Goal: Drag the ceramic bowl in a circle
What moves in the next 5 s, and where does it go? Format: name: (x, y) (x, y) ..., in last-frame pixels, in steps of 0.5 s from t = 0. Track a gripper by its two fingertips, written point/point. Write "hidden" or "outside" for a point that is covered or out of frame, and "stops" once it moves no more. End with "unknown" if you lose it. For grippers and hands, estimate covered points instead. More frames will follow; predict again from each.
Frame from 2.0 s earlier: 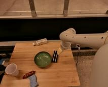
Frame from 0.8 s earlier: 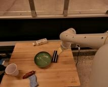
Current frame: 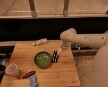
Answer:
green ceramic bowl: (43, 59) (43, 59) (43, 59) (43, 59) (43, 59) (43, 59) (43, 59) (44, 60) (47, 60) (50, 60) (50, 60)
black striped eraser: (55, 57) (55, 57) (55, 57) (55, 57) (55, 57) (55, 57) (55, 57) (56, 56) (58, 56) (60, 55) (60, 55)
robot's right gripper: (58, 54)/(67, 49) (54, 54)/(62, 48) (46, 55)/(53, 49) (45, 56)/(51, 49) (45, 58)/(52, 51) (44, 59)/(50, 52) (45, 60)/(50, 55) (48, 59)/(50, 57) (54, 58)/(54, 58) (54, 57)/(55, 57) (54, 57)/(55, 57)

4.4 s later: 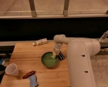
green ceramic bowl: (50, 60) (50, 60) (50, 60) (50, 60) (50, 60) (50, 60) (50, 60) (50, 59) (49, 58) (48, 56) (46, 56)
robot's right gripper: (54, 57)/(55, 57) (54, 57)/(55, 57) (54, 57)/(55, 57) (55, 57)/(55, 57) (55, 57)/(55, 57) (54, 57)/(55, 57) (55, 57)/(55, 56) (55, 54)/(55, 54) (55, 53)/(55, 53) (54, 51)/(54, 51) (50, 50)/(51, 50)

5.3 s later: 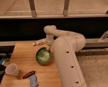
green ceramic bowl: (44, 56) (48, 59) (52, 61) (51, 58) (45, 59) (47, 61) (48, 63) (50, 59) (49, 57) (47, 61) (47, 64)
robot's right gripper: (48, 51)/(48, 51) (50, 58)/(50, 57) (58, 57)/(58, 56) (56, 52)/(57, 52) (50, 54)/(50, 54) (48, 61)/(48, 61) (53, 61)/(53, 60) (56, 53)/(57, 53) (54, 52)/(54, 51) (51, 59)/(51, 58) (51, 62)/(52, 62)

